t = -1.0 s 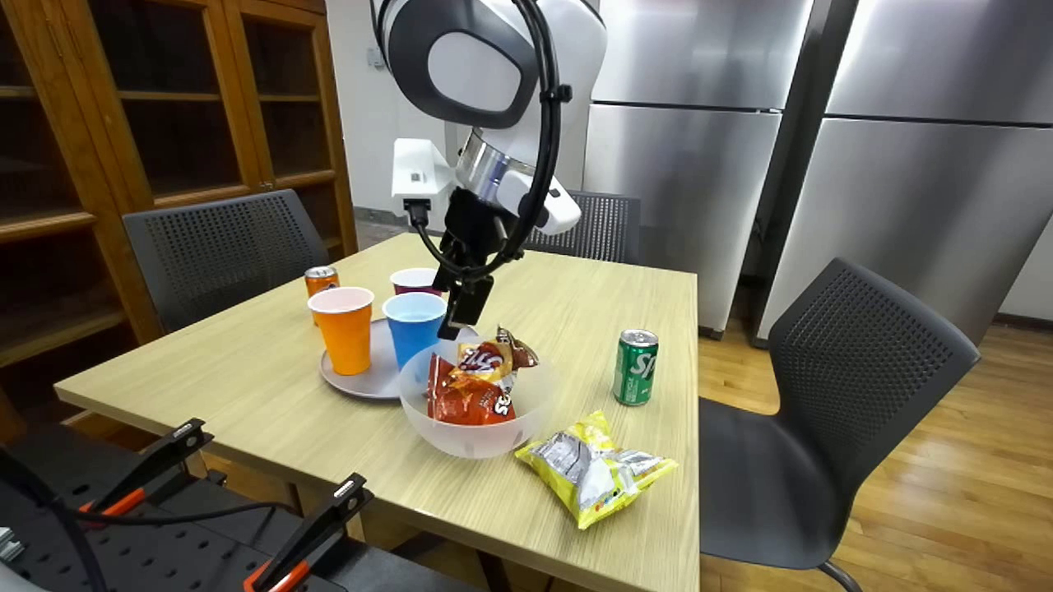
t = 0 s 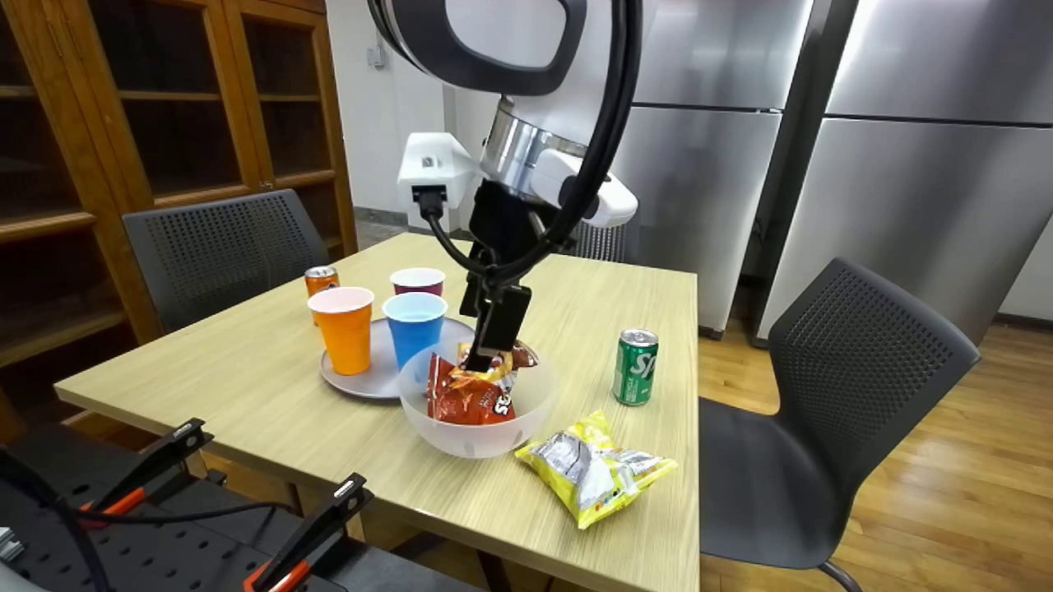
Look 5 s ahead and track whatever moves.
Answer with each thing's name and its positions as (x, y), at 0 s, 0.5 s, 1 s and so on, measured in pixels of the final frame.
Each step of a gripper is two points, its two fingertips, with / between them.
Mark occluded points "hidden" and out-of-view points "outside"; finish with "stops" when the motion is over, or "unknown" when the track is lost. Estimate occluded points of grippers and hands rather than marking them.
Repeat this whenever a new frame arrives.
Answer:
gripper: (478, 370)/(466, 318) (483, 364)/(473, 317) (507, 371)/(504, 326) (555, 391)/(554, 345) (579, 439)/(581, 387) (575, 471)/(581, 417) (574, 473)/(585, 420) (572, 475)/(584, 424) (575, 467)/(581, 443) (579, 455)/(579, 455) (588, 451)/(588, 450)

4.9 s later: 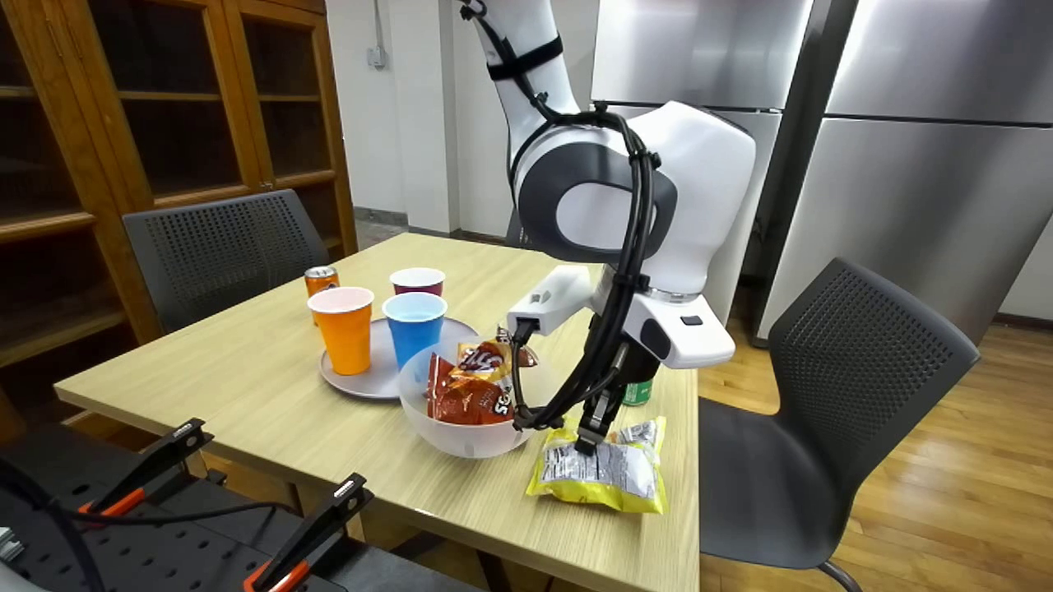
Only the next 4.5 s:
yellow chip bag: (601, 464) (618, 445) (615, 421) (611, 396) (586, 369) (535, 355) (487, 364) (472, 382) stops
gripper: (583, 454)/(584, 453) (602, 435)/(602, 434) (603, 411)/(603, 411) (599, 383)/(599, 382) (572, 357)/(572, 357) (519, 341)/(520, 340) (472, 353)/(472, 353) (458, 375)/(458, 375) (456, 383)/(458, 376) (457, 386)/(464, 351)

